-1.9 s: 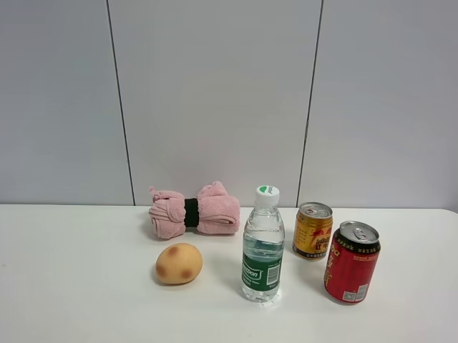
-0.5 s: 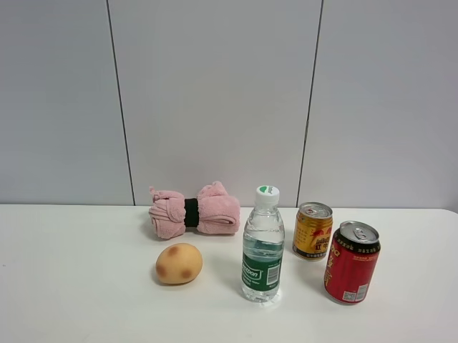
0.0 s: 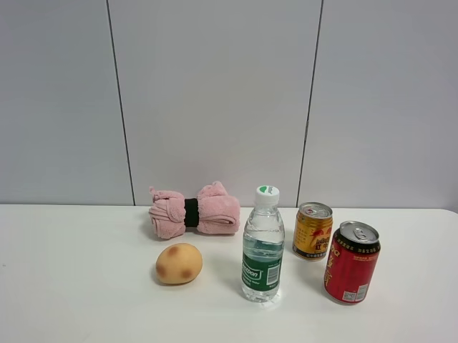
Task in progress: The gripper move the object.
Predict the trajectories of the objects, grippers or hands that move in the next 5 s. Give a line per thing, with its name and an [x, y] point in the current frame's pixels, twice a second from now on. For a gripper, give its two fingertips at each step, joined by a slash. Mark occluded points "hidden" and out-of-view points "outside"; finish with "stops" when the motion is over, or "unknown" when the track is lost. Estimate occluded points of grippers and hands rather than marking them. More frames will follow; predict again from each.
black robot gripper: outside outside outside [226, 232]/[228, 228] [219, 227]/[221, 224] [204, 177]/[205, 174] [199, 167]/[198, 161] [204, 195]/[199, 185] [201, 215]/[195, 204] [199, 226]/[193, 214] [196, 228]/[192, 217]

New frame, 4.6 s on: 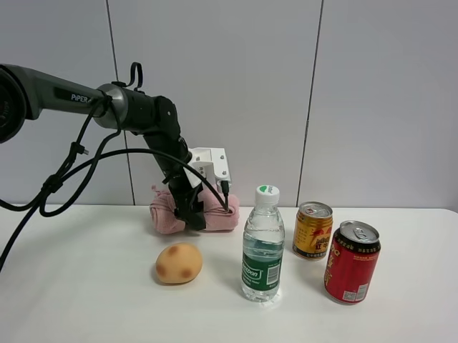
rolled pink towel with black band: [194, 210] [192, 212] [190, 214] [180, 161] [186, 50] [225, 12] [212, 181] [221, 259] [196, 293] [180, 293] [181, 296]
black robot gripper: [199, 228]/[193, 215] [195, 229]/[191, 217] [192, 229]/[189, 219] [182, 178]/[181, 168] [192, 73]/[188, 64] [238, 37]/[222, 42] [222, 216]/[203, 213] [210, 305]/[225, 288] [164, 334]/[198, 320] [145, 337]/[183, 317] [144, 338]/[182, 320]

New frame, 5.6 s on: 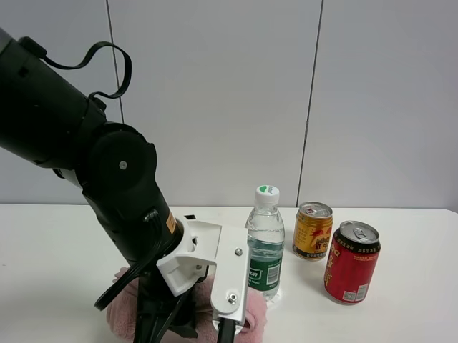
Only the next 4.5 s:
rolled pink towel with black band: [186, 310] [196, 316] stops
black robot gripper: [147, 342]/[185, 335] [150, 342]/[189, 339] [143, 295]/[189, 294] [116, 209]/[162, 210] [29, 45]/[35, 40] outside outside outside outside outside

